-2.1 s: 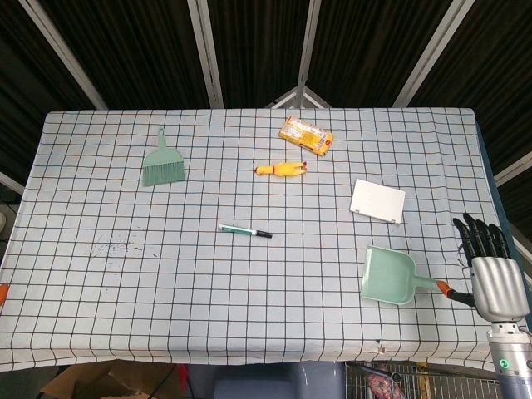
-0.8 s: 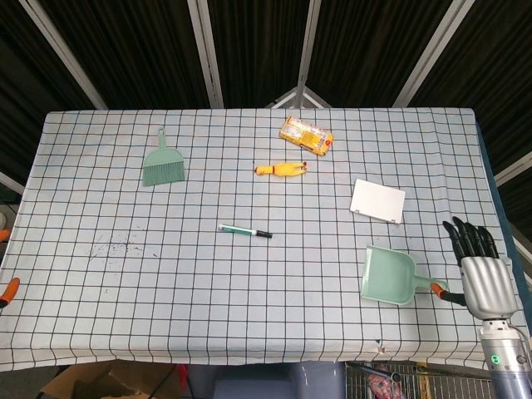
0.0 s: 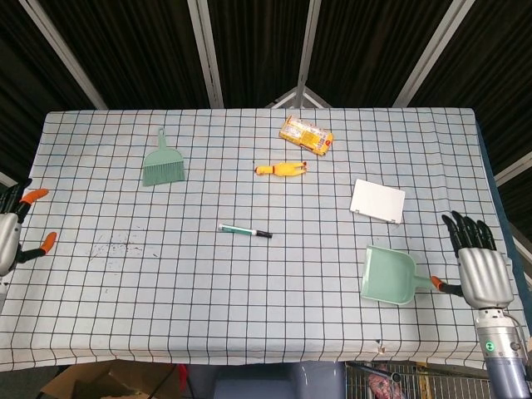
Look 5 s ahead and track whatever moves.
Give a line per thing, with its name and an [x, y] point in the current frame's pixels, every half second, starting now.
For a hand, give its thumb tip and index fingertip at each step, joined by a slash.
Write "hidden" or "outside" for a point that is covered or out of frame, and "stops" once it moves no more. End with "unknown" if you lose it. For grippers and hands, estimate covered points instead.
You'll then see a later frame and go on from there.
left robot hand: [54, 233]/[47, 191] [81, 192]/[78, 152] [147, 178]/[150, 145] [190, 210]/[193, 187] [226, 217]/[230, 199] [236, 225]/[241, 209] [236, 230]/[241, 214] [236, 233]/[241, 218] [237, 237]/[240, 225] [238, 237]/[240, 229] [237, 237]/[239, 230]
right robot hand: [432, 277]/[443, 215] [441, 272]/[455, 210] [447, 268]/[463, 206] [441, 268]/[455, 205] [439, 270]/[452, 208] [438, 271]/[451, 209] [439, 272]/[452, 210] [439, 273]/[451, 211] stops

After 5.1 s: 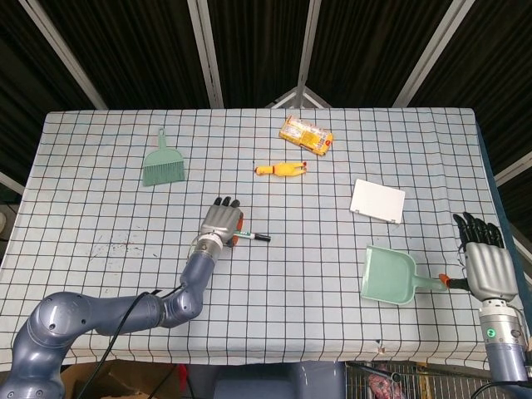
green and white marker: [239, 234] [239, 234] [239, 234] [240, 233] [241, 228] [242, 216] [250, 209] [264, 209] [267, 211] [270, 213] [272, 214]
black marker cap: [263, 238] [262, 238] [262, 239] [263, 238] [266, 232] [269, 219] [279, 213] [293, 213] [295, 214] [299, 216] [301, 217]
left robot hand: [237, 237]/[239, 230] [236, 237]/[238, 230] [237, 236]/[238, 230] [237, 236]/[239, 229] [239, 231]/[241, 225] [240, 220]/[242, 212] [248, 214]/[250, 206] [262, 214]/[263, 206] [265, 216]/[266, 208] [268, 217]/[270, 209] [270, 218]/[271, 211]
right robot hand: [440, 275]/[454, 214] [440, 274]/[454, 214] [438, 274]/[453, 214] [439, 274]/[453, 214] [433, 269]/[446, 209] [408, 257]/[419, 195] [355, 247]/[361, 191] [289, 241]/[289, 195] [294, 227]/[297, 192] [300, 223]/[303, 195] [301, 221]/[304, 201]

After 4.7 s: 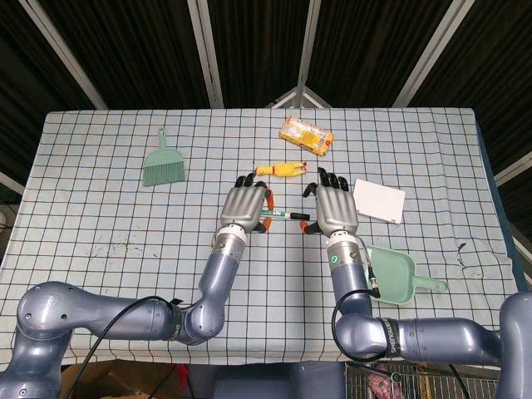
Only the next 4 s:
green and white marker: [272, 214] [273, 214] [274, 214] [274, 215] [270, 214] [259, 216] [255, 226] [257, 230] [258, 230]
black marker cap: [300, 216] [301, 217] [302, 217] [303, 217] [306, 218] [311, 222] [301, 232] [296, 238] [295, 239]
left robot hand: [269, 218]/[271, 210] [270, 219]/[272, 211] [271, 219]/[272, 211] [271, 219]/[273, 211] [267, 218]/[269, 210] [254, 218]/[257, 208] [250, 223]/[257, 198] [231, 216]/[240, 182] [145, 216]/[149, 177]
right robot hand: [302, 222]/[304, 196] [300, 221]/[303, 204] [301, 222]/[304, 209] [303, 221]/[305, 213] [306, 222]/[309, 214] [312, 227]/[316, 214] [310, 239]/[317, 198] [317, 226]/[326, 175] [378, 217]/[395, 159]

